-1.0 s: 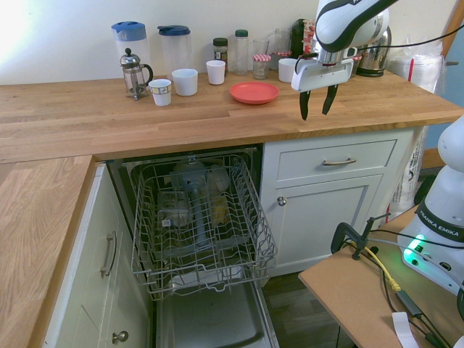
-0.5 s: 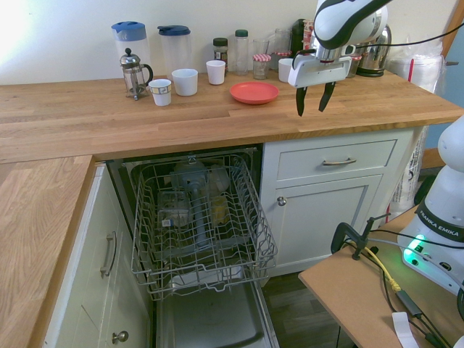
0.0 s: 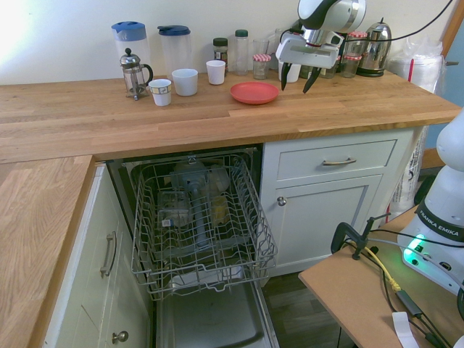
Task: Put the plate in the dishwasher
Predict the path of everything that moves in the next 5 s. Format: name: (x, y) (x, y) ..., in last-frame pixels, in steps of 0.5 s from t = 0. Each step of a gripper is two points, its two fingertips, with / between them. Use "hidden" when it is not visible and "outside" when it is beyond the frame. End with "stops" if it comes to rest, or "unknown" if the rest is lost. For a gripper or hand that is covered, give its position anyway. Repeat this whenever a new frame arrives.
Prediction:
red plate: (254, 93) (254, 93) (254, 93) (254, 93) (251, 93) (249, 92) (240, 73) (231, 57) (217, 61) (210, 72) (190, 96)
robot gripper: (283, 90)/(304, 92) (267, 87)/(287, 93) (261, 88)/(279, 96) (261, 90)/(277, 94) (265, 92)/(275, 94) (268, 93)/(272, 93) (260, 69)/(263, 68) (252, 49)/(254, 48) (233, 41)/(235, 40) (221, 48)/(223, 46) (196, 72)/(197, 70)

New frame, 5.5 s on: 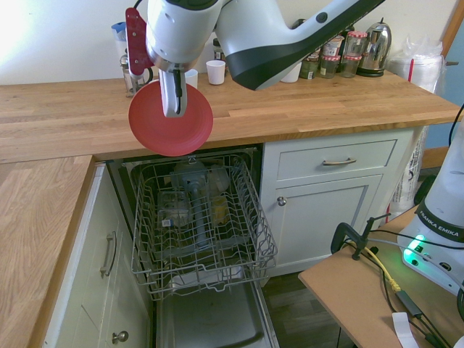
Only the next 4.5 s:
red plate: (170, 117) (167, 154) (165, 191) (167, 198) (169, 206) (172, 215) (173, 223) (175, 230) (178, 232) (180, 232)
robot gripper: (173, 95)/(174, 93) (167, 136)/(168, 133) (161, 176)/(162, 174) (164, 185)/(165, 182) (167, 193)/(168, 191) (169, 204)/(170, 202) (167, 217)/(168, 215) (169, 228)/(168, 222) (173, 236)/(163, 215) (172, 243)/(158, 215)

